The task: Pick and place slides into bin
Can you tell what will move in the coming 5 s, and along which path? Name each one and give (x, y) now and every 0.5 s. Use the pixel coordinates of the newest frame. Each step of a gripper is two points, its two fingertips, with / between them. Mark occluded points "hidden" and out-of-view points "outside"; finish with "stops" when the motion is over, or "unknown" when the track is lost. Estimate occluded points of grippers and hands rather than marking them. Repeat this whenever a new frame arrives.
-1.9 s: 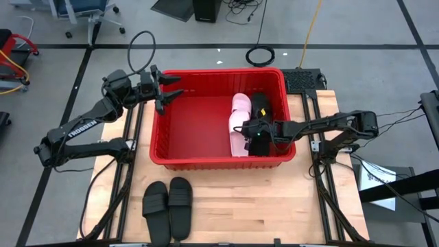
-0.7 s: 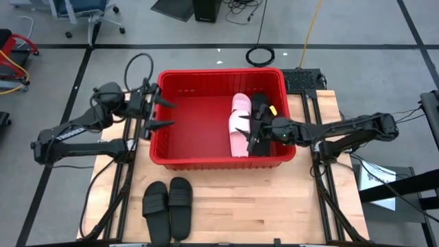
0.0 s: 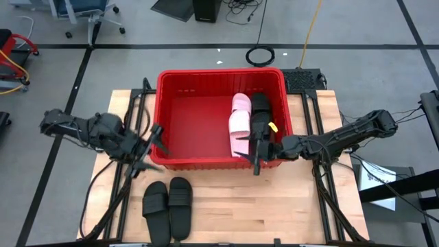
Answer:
black slide sandal: (180, 208) (180, 208) (180, 208) (180, 208) (180, 208) (180, 208) (180, 208) (180, 205) (180, 203) (185, 211) (195, 219)
robot's left gripper: (172, 156)/(163, 171) (173, 188)/(165, 204) (182, 205)/(181, 221) (194, 228)/(194, 242) (194, 216)/(195, 230) (186, 202)/(188, 215) (180, 196)/(182, 208) (176, 185)/(179, 196) (178, 188)/(178, 190) (184, 195)/(184, 196) (196, 206)/(196, 206)
robot's right gripper: (234, 150)/(236, 138) (236, 160)/(237, 147) (239, 170)/(239, 157) (243, 180)/(242, 167) (245, 185)/(243, 172) stops

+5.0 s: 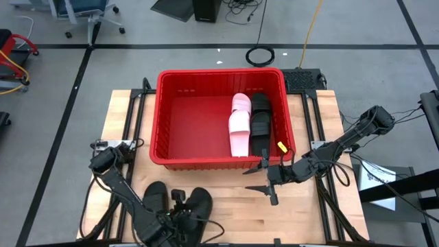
black slide sandal: (195, 219) (204, 216) (194, 172) (188, 135) (195, 113) (208, 104) (212, 106) (214, 109) (216, 111) stops
robot's left gripper: (196, 206)/(196, 206) (205, 204)/(205, 205) (199, 169)/(199, 171) (180, 109)/(180, 110) (191, 94)/(192, 96) (206, 88)/(207, 89) (211, 94)/(212, 95) (213, 97)/(213, 97) (214, 97)/(214, 98) (216, 99)/(217, 100) (217, 95)/(219, 99)
robot's right gripper: (245, 187)/(243, 174) (245, 187)/(243, 174) (253, 172)/(253, 159) (257, 140)/(260, 128) (255, 123)/(260, 112) (256, 107)/(262, 98) (256, 102)/(263, 94) (254, 106)/(259, 97) (253, 106)/(259, 97) (249, 109)/(254, 100) (249, 109)/(254, 100)

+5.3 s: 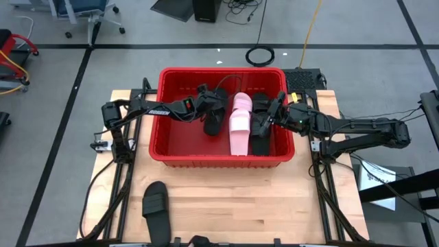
robot's left gripper: (216, 94)/(219, 101) (216, 93)/(220, 102) (214, 93)/(219, 101) (217, 98)/(221, 107) (217, 99)/(222, 107) (218, 101)/(221, 110) (209, 95)/(214, 104) (206, 114)/(211, 125) (198, 148)/(202, 159) (183, 187)/(184, 202) (175, 232)/outside
robot's right gripper: (249, 109)/(254, 100) (249, 109)/(254, 100) (249, 109)/(254, 100) (248, 111)/(253, 102) (247, 115)/(251, 105) (247, 115)/(251, 105) (245, 128)/(247, 118) (247, 151)/(246, 140) (246, 169)/(244, 157) (245, 181)/(241, 169) (247, 186)/(243, 174)

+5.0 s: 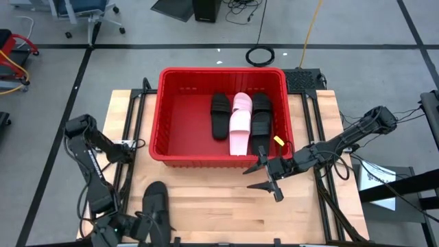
robot's left gripper: (175, 233)/outside outside (175, 232)/(174, 245) (163, 219)/(163, 230) (163, 218)/(164, 229) (160, 213)/(159, 219) (155, 219)/(155, 223) (159, 219)/(159, 223) (162, 219)/(161, 229) (161, 214)/(160, 225) (167, 212)/(166, 223)

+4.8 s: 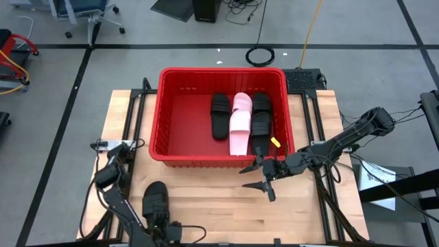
black slide sandal: (157, 213) (157, 213) (156, 210) (156, 207) (155, 205) (155, 204) (154, 202) (157, 208) (173, 220) (190, 205) (195, 161)
robot's left gripper: (165, 213)/(165, 224) (164, 206)/(164, 216) (156, 194)/(157, 204) (158, 192)/(159, 202) (153, 189)/(154, 197) (147, 188)/(148, 196) (148, 189)/(150, 194) (149, 193)/(149, 193) (170, 207)/(170, 207) (186, 194)/(186, 194) (184, 122)/(184, 123)
robot's right gripper: (242, 185)/(239, 173) (242, 185)/(239, 173) (242, 185)/(239, 173) (242, 185)/(239, 173) (242, 185)/(239, 173) (242, 185)/(239, 173) (242, 185)/(239, 173) (242, 185)/(239, 173) (242, 185)/(239, 173) (244, 181)/(241, 168) (246, 158)/(245, 146)

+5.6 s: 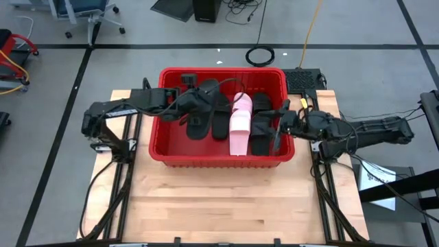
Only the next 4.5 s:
black slide sandal: (202, 109) (209, 120) (212, 128) (215, 131) (216, 134) stops
robot's left gripper: (203, 93)/(203, 93) (210, 106)/(210, 106) (212, 117)/(212, 118) (215, 120)/(215, 121) (217, 127)/(217, 127) (217, 127)/(218, 128) (217, 121)/(217, 129) (216, 116)/(218, 126) (213, 114)/(216, 123) (223, 116)/(225, 125)
robot's right gripper: (256, 122)/(259, 112) (258, 109)/(262, 99) (259, 105)/(264, 96) (259, 107)/(264, 98) (259, 107)/(264, 98) (259, 107)/(264, 98) (259, 107)/(264, 98) (259, 107)/(264, 99) (259, 107)/(264, 99) (253, 111)/(258, 103)

